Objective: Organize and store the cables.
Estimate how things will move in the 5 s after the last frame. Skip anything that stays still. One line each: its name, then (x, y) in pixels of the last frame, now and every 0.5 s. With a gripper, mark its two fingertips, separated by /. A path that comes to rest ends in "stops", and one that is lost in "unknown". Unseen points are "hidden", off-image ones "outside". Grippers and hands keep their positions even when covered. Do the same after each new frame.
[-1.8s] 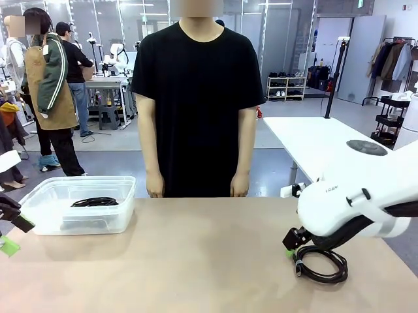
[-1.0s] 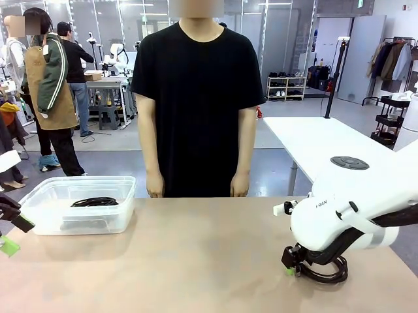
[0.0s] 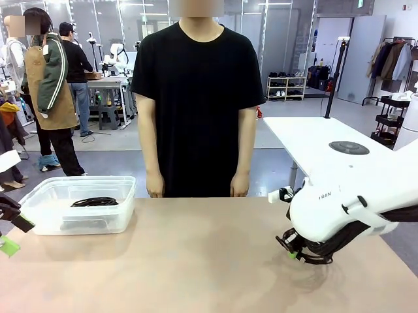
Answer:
coiled black USB cable: (308, 245) (268, 234) (227, 240) (203, 260) (204, 269) stops
robot's left gripper: (12, 253)/(29, 230) (12, 253)/(29, 230) (12, 253)/(29, 230) (12, 253)/(29, 230) (12, 253)/(29, 230) (12, 253)/(29, 230) (43, 237)/(59, 215) (102, 230)/(113, 206) (145, 242)/(159, 217) (171, 264)/(183, 239) (176, 265)/(188, 241)
robot's right gripper: (295, 253)/(291, 256) (264, 230)/(260, 234) (216, 251)/(212, 255) (194, 274)/(190, 278) (203, 264)/(181, 285) (206, 253)/(186, 271) (250, 222)/(231, 238) (331, 202)/(317, 211) (378, 195)/(375, 207) outside outside

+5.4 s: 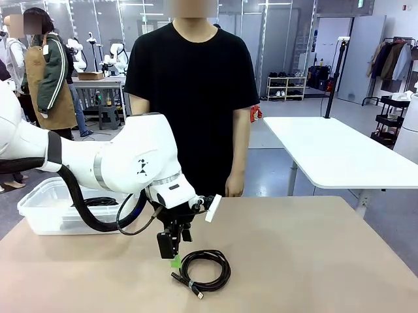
coiled black USB cable: (204, 271) (204, 271) (204, 271) (204, 270) (202, 264) (196, 252) (191, 241) (187, 230) (153, 194) (94, 171) (76, 177)
robot's left gripper: (177, 266)/(189, 242) (185, 279)/(194, 253) (187, 291)/(197, 264) (194, 285)/(196, 280) (193, 285)/(195, 279) (192, 262)/(194, 257) (182, 247)/(184, 242) (182, 250)/(184, 245) (153, 212)/(156, 208) (83, 186)/(86, 182) (76, 193)/(78, 190)

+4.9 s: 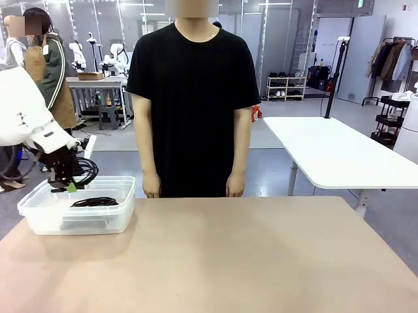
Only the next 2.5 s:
coiled black USB cable: (74, 173) (86, 193) (91, 201) stops
robot's left gripper: (72, 191)/(74, 187) (82, 202)/(85, 195) (76, 203)/(83, 186) (72, 201)/(79, 183) stops

